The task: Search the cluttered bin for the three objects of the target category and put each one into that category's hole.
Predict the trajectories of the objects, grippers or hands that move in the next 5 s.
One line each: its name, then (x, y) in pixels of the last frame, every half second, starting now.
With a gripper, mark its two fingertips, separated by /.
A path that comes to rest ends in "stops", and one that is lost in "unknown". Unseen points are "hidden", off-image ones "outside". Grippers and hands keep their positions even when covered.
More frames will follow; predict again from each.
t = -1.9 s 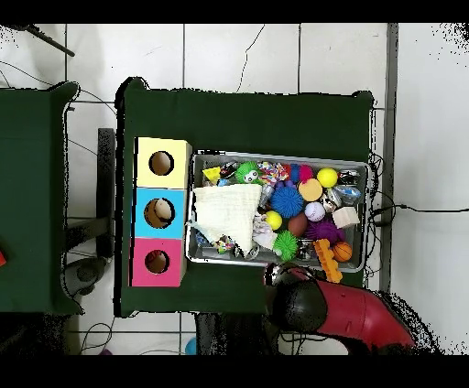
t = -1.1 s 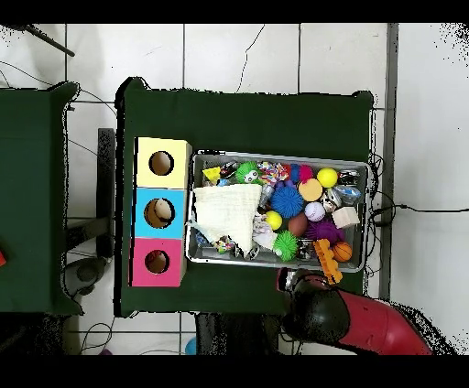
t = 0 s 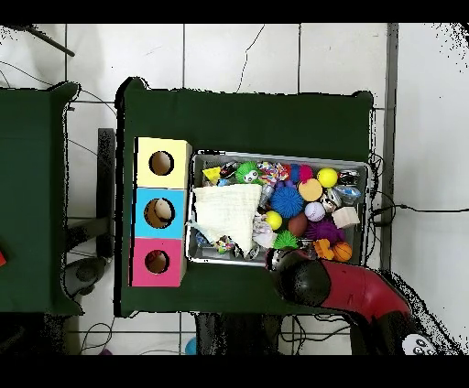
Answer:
gripper: (278, 253)/(293, 254) (281, 246)/(295, 248) (286, 236)/(301, 237) (291, 221)/(306, 223) (295, 208)/(310, 210) (299, 202)/(314, 204) (295, 192)/(310, 193) (291, 184)/(307, 186) (294, 178)/(309, 180) (297, 174)/(313, 176) (302, 165)/(317, 167)

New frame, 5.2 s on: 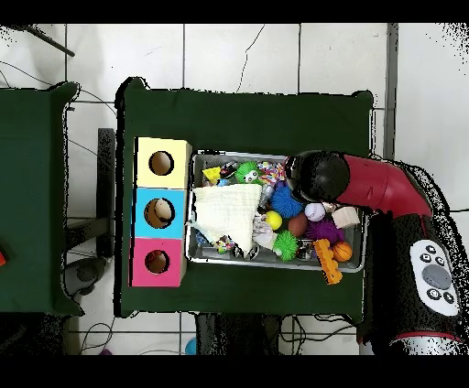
gripper: (301, 166)/(316, 167) (295, 167)/(310, 169) (288, 171)/(302, 172) (290, 167)/(304, 168) (296, 158)/(310, 159) (295, 157)/(310, 158) (297, 161)/(312, 163) (297, 164)/(312, 165) (293, 163)/(308, 164) (288, 162)/(304, 163) (285, 165)/(300, 166)

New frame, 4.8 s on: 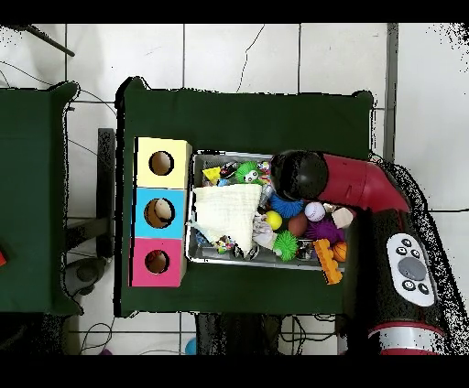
gripper: (286, 164)/(301, 166) (284, 165)/(299, 166) (284, 166)/(298, 167) (284, 169)/(298, 171) (282, 173)/(296, 174) (280, 177)/(294, 178) (284, 189)/(298, 190) (287, 196)/(301, 198) (285, 196)/(298, 198) (278, 194)/(291, 196) (279, 195)/(293, 196)

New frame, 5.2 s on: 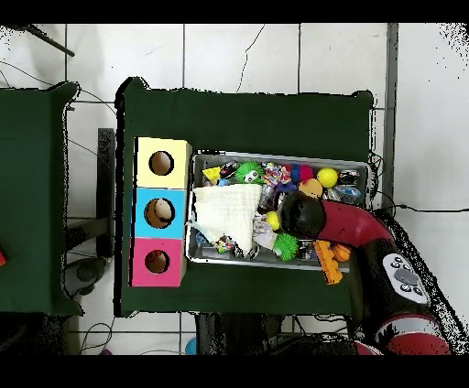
blue spiky ball: (288, 202) (289, 203) (289, 203) (289, 203) (289, 203) (289, 203) (290, 203) (294, 203) (298, 203) (301, 203) hidden
gripper: (286, 196)/(299, 198) (292, 200)/(306, 202) (289, 201)/(302, 203) (284, 201)/(298, 203) (284, 199)/(296, 200) (290, 197)/(290, 197) (291, 197)/(291, 197) (297, 197)/(297, 197) (307, 203)/(307, 203) (308, 197)/(308, 197) (275, 187)/(275, 187)

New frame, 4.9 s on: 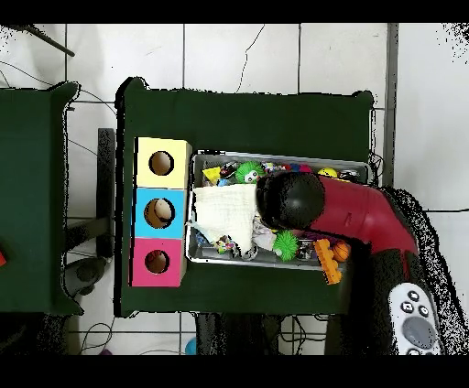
blue spiky ball: hidden hidden hidden hidden hidden (323, 208) (346, 214) (354, 217) (335, 219) (313, 228) (312, 228)
gripper: (297, 192)/(297, 192) (258, 186)/(258, 186) (243, 185)/(243, 185) (251, 185)/(251, 185) (280, 189)/(280, 189) (325, 202)/(325, 202) (351, 210)/(351, 210) (364, 214)/(364, 214) (355, 208)/(361, 209) (342, 202)/(358, 205) (332, 198)/(349, 201)

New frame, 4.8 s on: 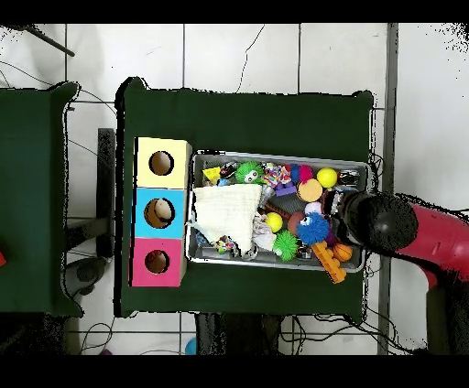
gripper: (335, 199)/(351, 202) (318, 193)/(334, 195) (305, 193)/(320, 194) (296, 195)/(312, 196) (291, 193)/(306, 194) (290, 190)/(305, 191) (295, 180)/(309, 181) (297, 165)/(311, 167) (295, 160)/(309, 162) stops

